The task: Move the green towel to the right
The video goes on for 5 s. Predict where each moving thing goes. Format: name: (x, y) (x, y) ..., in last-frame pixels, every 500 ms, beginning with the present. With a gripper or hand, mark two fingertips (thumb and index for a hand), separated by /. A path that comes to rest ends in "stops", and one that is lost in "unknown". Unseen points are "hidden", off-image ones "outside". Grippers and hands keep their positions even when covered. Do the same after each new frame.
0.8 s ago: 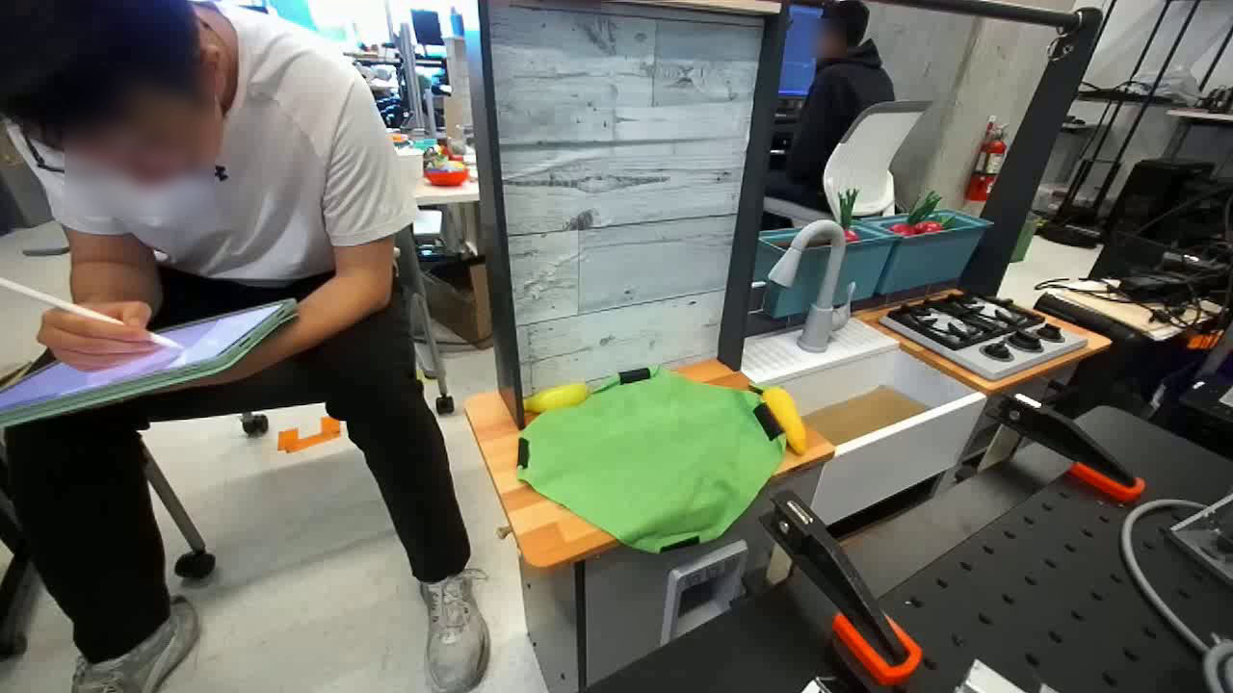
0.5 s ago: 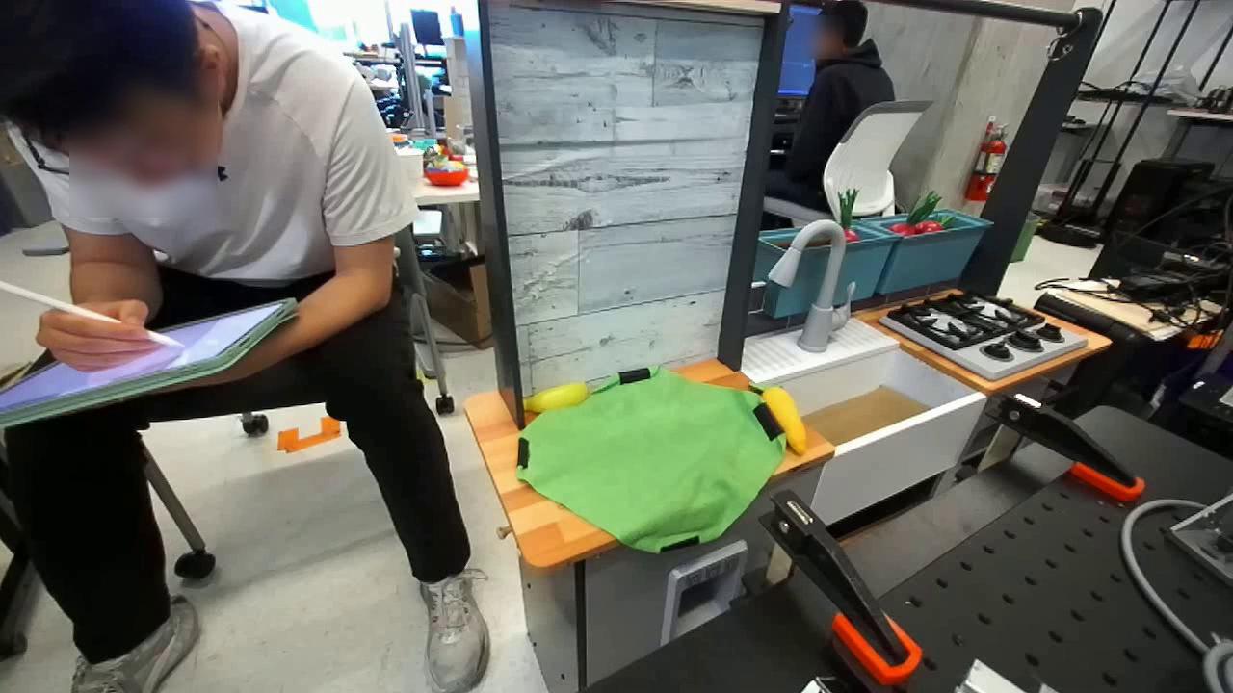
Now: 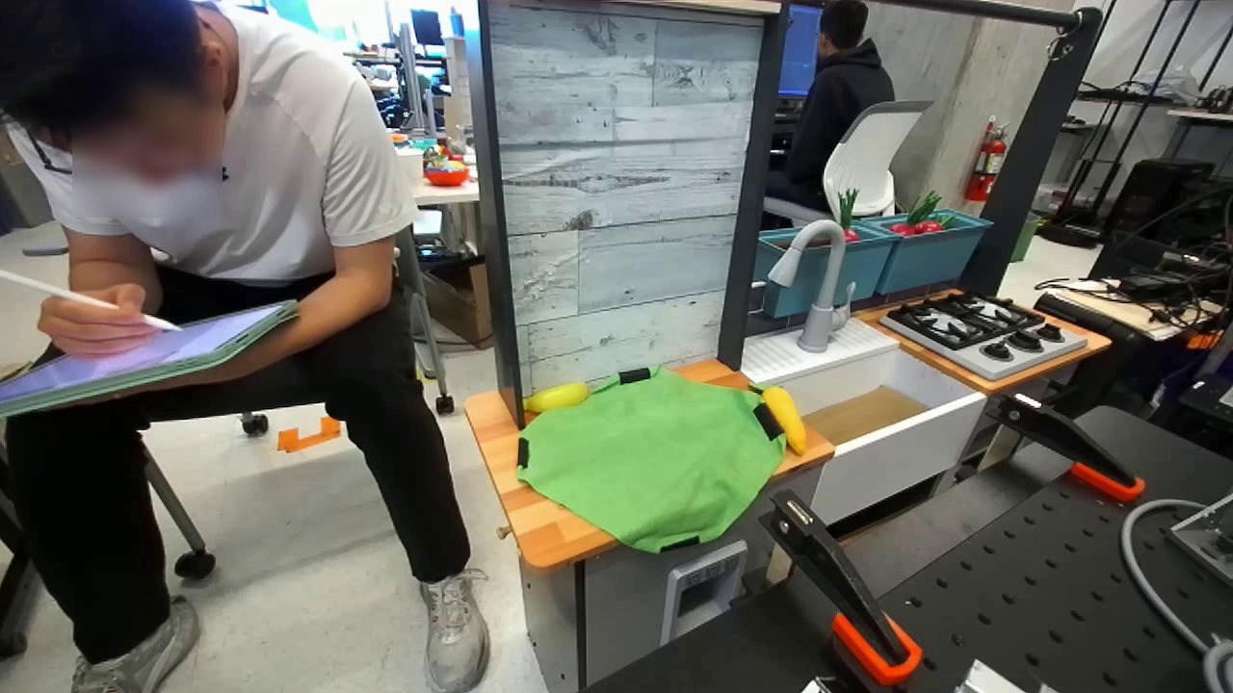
gripper: outside outside outside (1006, 172)/(866, 160) (1001, 161)/(861, 148) (918, 227)/(802, 204) (867, 372)/(773, 349) (801, 407)/(722, 383) (744, 429)/(672, 407) (701, 457)/(630, 437) (692, 471)/(623, 452)

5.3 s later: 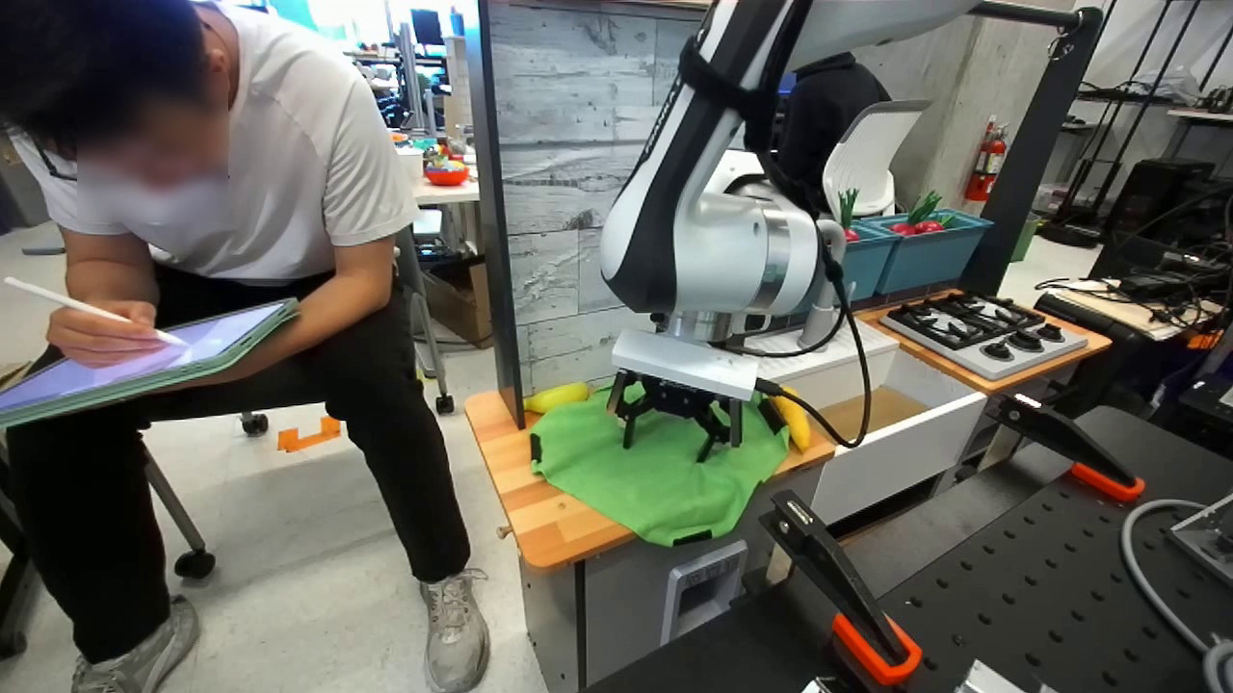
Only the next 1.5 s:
green towel: (663, 452) (692, 446) (721, 439) (740, 435)
yellow toy banana: (790, 416) (805, 422) (820, 429) (830, 433)
human hand on the left: (148, 323)/(164, 345) (179, 310)/(193, 329) (209, 296)/(223, 313) (229, 287)/(243, 302)
gripper: (700, 464)/(632, 446) (731, 451)/(665, 434) (764, 441)/(700, 425) (783, 434)/(719, 417)

